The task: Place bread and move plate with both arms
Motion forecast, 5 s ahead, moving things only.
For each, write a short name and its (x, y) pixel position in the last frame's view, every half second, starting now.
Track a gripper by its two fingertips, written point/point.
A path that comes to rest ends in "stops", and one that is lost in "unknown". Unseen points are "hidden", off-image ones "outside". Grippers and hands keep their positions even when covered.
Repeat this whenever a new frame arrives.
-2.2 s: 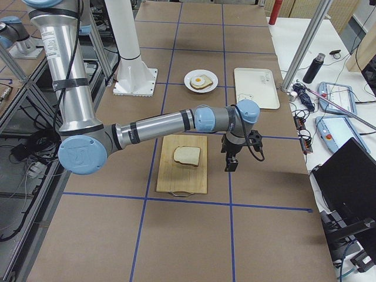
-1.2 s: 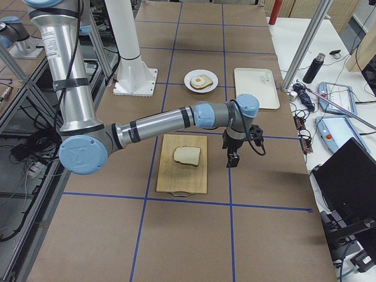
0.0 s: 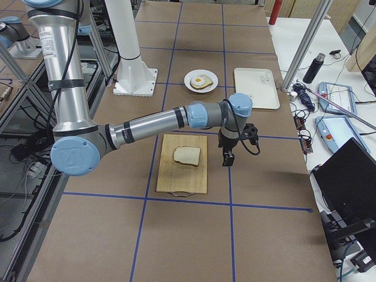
robot's right gripper: (221, 148)/(225, 165) (215, 152)/(219, 170) (205, 156)/(208, 174) (201, 152)/(202, 169) (195, 152)/(196, 168) (192, 153)/(193, 169) (192, 156)/(192, 168) (192, 161)/(192, 165) (192, 161)/(192, 163) (205, 134)/(205, 135) (214, 95)/(214, 96)

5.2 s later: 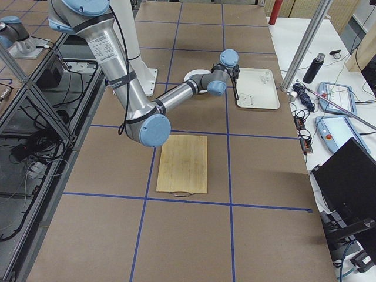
robot's left gripper: (213, 1)/(212, 3) (213, 1)/(212, 4) (213, 1)/(212, 4) (213, 2)/(212, 4) (213, 3)/(212, 5) (215, 15)/(216, 17) (210, 39)/(212, 40) (202, 59)/(205, 60) (196, 69)/(199, 69) (195, 71)/(198, 71) (195, 73)/(197, 73)
robot's right gripper: (212, 82)/(212, 82) (204, 71)/(204, 71) (202, 74)/(202, 74) (206, 75)/(206, 75) (208, 75)/(208, 77) (212, 70)/(213, 83) (224, 81)/(223, 95) (227, 86)/(226, 100) stops

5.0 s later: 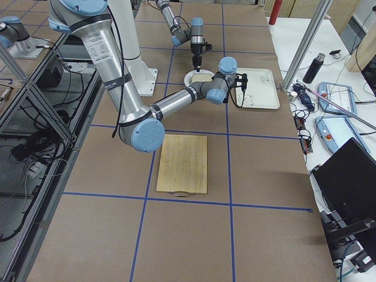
plain bread slice: (201, 79) (202, 79) (202, 80) (212, 78) (230, 73) (249, 73) (263, 75) (262, 79) (260, 82) stops
white round plate: (201, 81) (201, 81) (201, 81) (210, 78) (228, 74) (246, 73) (260, 77) (259, 80) (257, 84) stops
toast with fried egg: (201, 82) (201, 82) (201, 82) (211, 79) (229, 75) (247, 75) (261, 78) (259, 81) (258, 85) stops
robot's left gripper: (195, 73)/(198, 73) (194, 75)/(196, 75) (195, 75)/(195, 75) (199, 70)/(199, 70) (216, 67)/(216, 67) (237, 69)/(238, 69) (246, 76)/(246, 75) (244, 79)/(245, 78) (236, 79)/(243, 74) (224, 72)/(233, 65) (230, 57)/(236, 54)
robot's right gripper: (226, 87)/(226, 101) (226, 87)/(226, 101) (226, 86)/(226, 101) (228, 89)/(228, 103) (233, 104)/(233, 119) (233, 112)/(234, 127) (233, 112)/(234, 127) (233, 113)/(234, 128) (233, 115)/(233, 130) (234, 115)/(234, 130) (243, 116)/(243, 132)

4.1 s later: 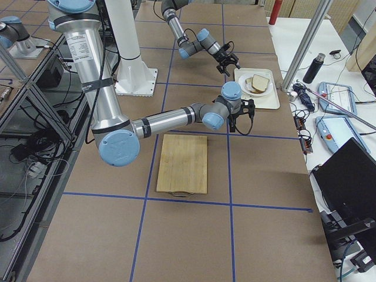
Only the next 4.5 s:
robot's left gripper: (231, 77)/(240, 70) (224, 69)/(232, 64) (235, 50)/(241, 47) (246, 24)/(250, 28) (248, 5)/(249, 12) outside outside/(225, 0) stops
robot's right gripper: (232, 115)/(233, 130) (237, 114)/(237, 130) (246, 119)/(247, 134) (255, 127)/(259, 141) (259, 130)/(262, 145) (258, 133)/(262, 150) (241, 132)/(245, 150) (237, 123)/(241, 140) (241, 109)/(245, 124) (240, 104)/(244, 119)

